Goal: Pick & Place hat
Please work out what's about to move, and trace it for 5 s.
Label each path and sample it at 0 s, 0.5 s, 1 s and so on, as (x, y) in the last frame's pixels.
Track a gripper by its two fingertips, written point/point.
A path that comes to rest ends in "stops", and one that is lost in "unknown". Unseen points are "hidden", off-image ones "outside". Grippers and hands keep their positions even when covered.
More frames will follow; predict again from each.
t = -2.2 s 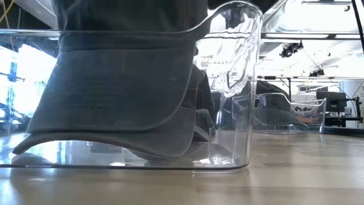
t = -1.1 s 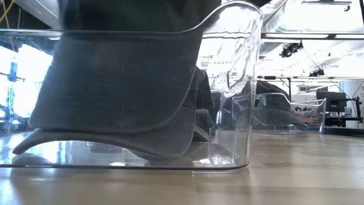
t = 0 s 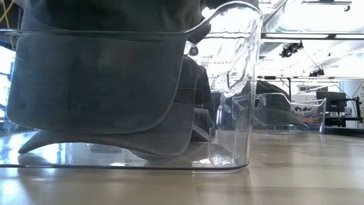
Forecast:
gray baseball cap: (106, 51) (118, 57) (125, 62) (124, 64) (124, 64) (124, 65) (124, 66) (124, 67) (124, 68) (125, 69) (126, 71)
robot's left gripper: outside outside outside (78, 2)/(78, 2) (91, 1)/(91, 1) outside outside outside outside (121, 4)/(121, 4) outside
robot's right gripper: outside/(154, 24) outside/(177, 11) outside/(187, 13) (224, 11)/(186, 32) (203, 27)/(173, 42) (230, 14)/(190, 37) (208, 32)/(184, 47) (214, 1)/(194, 23) outside/(199, 9) outside/(190, 9) outside/(197, 4)

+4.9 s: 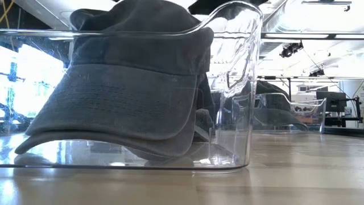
dark gray baseball cap: (173, 102) (173, 102) (173, 102) (173, 102) (173, 102) (173, 102) (174, 102) (187, 100) (238, 90) (271, 85) (279, 83)
robot's left gripper: outside (110, 0)/(110, 0) (138, 64)/(138, 64) (152, 69)/(152, 69) (177, 54)/(177, 54) (183, 43)/(183, 43) (186, 43)/(186, 43) (185, 44)/(185, 44) outside (228, 1)/outside (245, 22)/(250, 25)
robot's right gripper: outside/(189, 9) (241, 42)/(225, 45) (225, 92)/(223, 94) (193, 118)/(198, 118) (208, 108)/(208, 108) (221, 83)/(221, 84) (204, 114)/(208, 113) (207, 105)/(207, 105) (249, 49)/(249, 49) (277, 28)/(277, 28) (278, 32)/(278, 32)

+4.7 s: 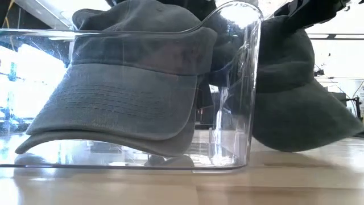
dark gray baseball cap: (280, 84) (279, 82) (278, 79) (276, 77) (282, 75) (295, 70) (313, 58) (296, 59) (252, 74) (240, 77) (243, 78)
robot's left gripper: (241, 16)/(245, 16) (230, 14)/(242, 22) (237, 20)/(250, 27) (244, 36)/(256, 33) (259, 25)/(261, 21) outside outside outside (254, 25)/(254, 24) (262, 46)/(261, 45) (260, 53)/(260, 52)
robot's right gripper: (280, 30)/(279, 31) (275, 33)/(275, 33) (275, 26)/(275, 26) (274, 21)/(274, 21) (289, 15)/(288, 15) outside/(332, 32) outside outside/(307, 6) (312, 42)/(290, 48) (318, 58)/(289, 57) (308, 99)/(282, 92)

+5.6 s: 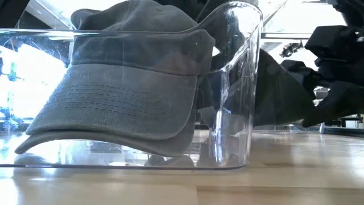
gray baseball cap: (126, 71) (126, 71) (126, 71) (125, 71) (125, 71) (125, 71) (126, 69) (122, 69) (108, 69) stops
dark gray baseball cap: (246, 77) (260, 82) (262, 88) (261, 91) (262, 92) (262, 94) (266, 92) (275, 89) (294, 83) (290, 87) (276, 90)
clear plastic bin: (119, 97) (119, 97) (119, 97) (118, 97) (118, 97) (118, 97) (118, 97) (114, 97) (100, 97) stops
gray baseball cap: (118, 100) (118, 100) (118, 100) (117, 100) (117, 100) (117, 100) (117, 100) (113, 100) (100, 100) stops
robot's left gripper: (262, 43)/(263, 42) (268, 30)/(266, 27) (277, 62)/(282, 60) (285, 67)/(306, 62) (284, 48)/(310, 39) (300, 55)/(333, 50) (289, 75)/(317, 83) (293, 85)/(294, 86) (274, 60)/(274, 61) (267, 69)/(266, 69) (255, 65)/(255, 66)
robot's right gripper: (298, 127)/(281, 117) (312, 114)/(310, 113) (304, 82)/(304, 82) (290, 73)/(290, 73) (286, 62)/(286, 62) (288, 63)/(287, 63) (289, 62)/(289, 62) (308, 70)/(308, 71) outside/(355, 84) (338, 91)/(302, 87) (317, 96)/(289, 91)

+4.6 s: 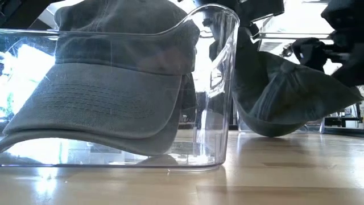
dark gray baseball cap: (289, 88) (273, 90) (274, 90) (274, 92) (287, 94) (291, 96) (296, 90) (298, 103) (300, 117) (301, 123) (301, 124)
robot's left gripper: (265, 69)/(265, 70) (251, 68)/(251, 69) (247, 69)/(247, 69) (247, 69)/(247, 69) (265, 66)/(264, 65) (291, 64)/(288, 58) (306, 56)/(304, 49) (294, 67)/(293, 67) (292, 54)/(287, 46) (260, 61)/(257, 61) (220, 63)/(219, 62)
robot's right gripper: (318, 93)/(291, 86) (317, 89)/(289, 86) (307, 78)/(280, 81) (270, 105)/(263, 99) (301, 122)/(298, 121) (309, 101)/(308, 101) (315, 84)/(313, 85) (347, 85)/(343, 86) (355, 87)/(339, 90) (349, 94)/(313, 97) outside/(328, 124)

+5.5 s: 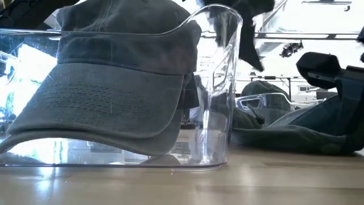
gray baseball cap: (111, 69) (111, 69) (111, 69) (111, 69) (111, 69) (111, 69) (111, 69) (111, 69) (107, 69) (99, 68) (90, 68)
dark gray baseball cap: (301, 125) (305, 116) (307, 112) (307, 111) (307, 108) (307, 100) (309, 109) (308, 116) (305, 113) (304, 104) (302, 94)
clear plastic bin: (103, 97) (103, 97) (103, 97) (103, 97) (103, 97) (103, 97) (103, 97) (103, 97) (100, 97) (91, 96) (82, 96)
gray baseball cap: (103, 100) (103, 100) (103, 100) (103, 100) (103, 100) (103, 100) (103, 100) (103, 100) (100, 100) (92, 99) (84, 99)
robot's left gripper: (258, 59)/(258, 58) (303, 29)/(304, 29) (298, 68)/(299, 68) (314, 38)/(315, 38) (321, 68)/(349, 69) (311, 90)/(332, 96) (306, 106)/(307, 109) (282, 105)/(282, 105) (276, 96)/(276, 96) (271, 77)/(271, 77) (283, 84)/(282, 85)
robot's right gripper: (334, 157)/(325, 152) (332, 106)/(331, 105) (344, 93)/(343, 93) (350, 94)/(349, 94) (342, 91)/(341, 91) (349, 75)/(349, 76) outside outside outside/(337, 129) (327, 125)/(319, 120) (354, 89)/(353, 89)

